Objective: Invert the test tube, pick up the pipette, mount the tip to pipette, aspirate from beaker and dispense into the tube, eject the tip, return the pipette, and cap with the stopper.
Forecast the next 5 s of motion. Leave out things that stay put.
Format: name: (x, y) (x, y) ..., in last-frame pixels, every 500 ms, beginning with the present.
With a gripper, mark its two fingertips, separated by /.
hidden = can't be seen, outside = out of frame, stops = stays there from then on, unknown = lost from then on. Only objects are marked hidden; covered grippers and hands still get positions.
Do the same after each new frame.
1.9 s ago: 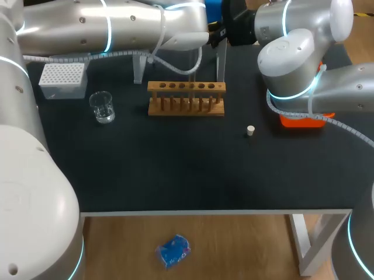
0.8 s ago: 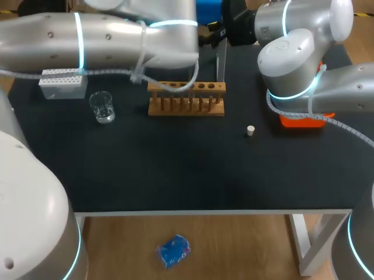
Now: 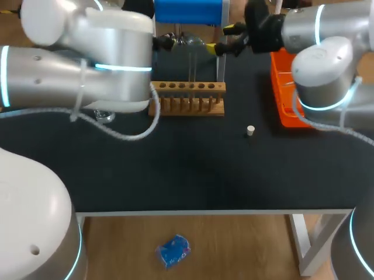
robot's left gripper: (151, 27)/(173, 41) (160, 37)/(176, 57) (161, 37)/(175, 57) (170, 38)/(177, 59) (172, 39)/(176, 57) (171, 41)/(177, 59) (172, 42)/(178, 60) (175, 43)/(181, 60) (177, 44)/(183, 62) stops
robot's right gripper: (206, 47)/(220, 32) (224, 61)/(236, 44) (230, 63)/(241, 46) (252, 84)/(262, 66) (265, 112)/(273, 92) (275, 128)/(281, 107) (276, 127)/(281, 106) (276, 127)/(281, 106) (276, 138)/(283, 118) (270, 148)/(281, 129) (264, 147)/(276, 127)

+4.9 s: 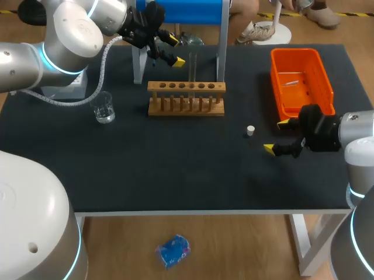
robot's right gripper: (264, 147)/(276, 127) (261, 144)/(274, 126) (251, 140)/(265, 124) (247, 135)/(257, 126) (245, 135)/(254, 127) (244, 133)/(253, 125) (243, 131)/(252, 123) (242, 129)/(249, 123) (243, 128)/(247, 124) stops

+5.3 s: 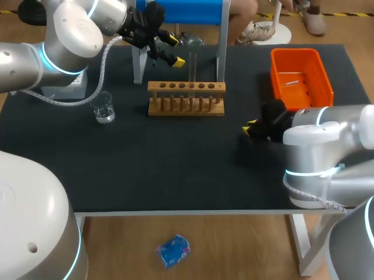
robot's right gripper: (243, 129)/(247, 126) (242, 129)/(246, 126) (242, 126)/(245, 123) (240, 106)/(242, 102) (245, 82)/(246, 78) (247, 70)/(246, 66) (245, 67)/(244, 63) (226, 58)/(225, 54) (203, 44)/(202, 40) (201, 42)/(200, 38) (187, 46)/(186, 42)

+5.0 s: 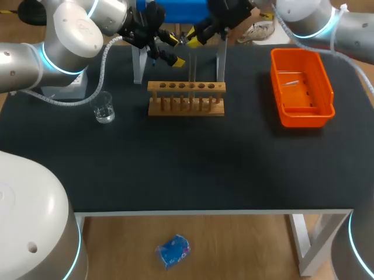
robot's right gripper: (187, 46)/(186, 42) (183, 48)/(182, 44) (183, 50)/(182, 46) (182, 51)/(181, 48) (183, 48)/(182, 44) (183, 51)/(182, 47) stops

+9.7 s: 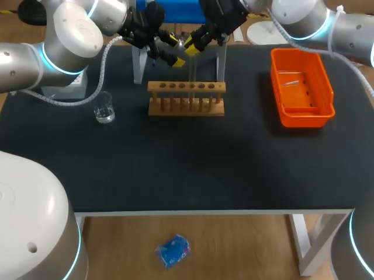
robot's right gripper: (185, 54)/(184, 50) (186, 53)/(185, 49) (186, 55)/(185, 51) (186, 57)/(184, 54) (185, 58)/(184, 55) (186, 59)/(184, 53) (190, 60)/(184, 43) (193, 55)/(187, 38) (192, 47)/(191, 44) (189, 44)/(189, 44) (188, 45)/(188, 45)

